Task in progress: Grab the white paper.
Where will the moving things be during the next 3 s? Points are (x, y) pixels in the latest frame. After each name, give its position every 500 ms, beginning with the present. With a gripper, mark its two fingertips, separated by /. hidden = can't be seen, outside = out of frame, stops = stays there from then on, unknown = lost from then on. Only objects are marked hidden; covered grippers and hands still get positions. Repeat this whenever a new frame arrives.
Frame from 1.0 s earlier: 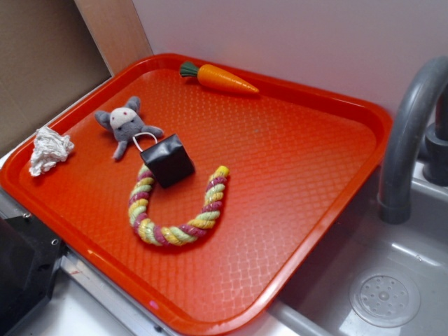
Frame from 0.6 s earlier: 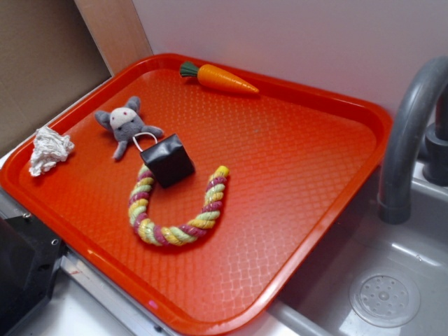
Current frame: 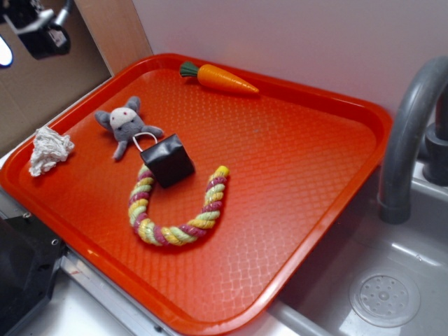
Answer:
crumpled white paper: (50, 150) (50, 150) (50, 150) (52, 150) (53, 129) (54, 104) (55, 78)
robot's right gripper: outside/(45, 47) (1, 97)/(50, 91) (11, 128)/(57, 126) (34, 154)/(76, 152) (43, 152)/(80, 149) (46, 148)/(68, 147) (61, 79)/(75, 79)

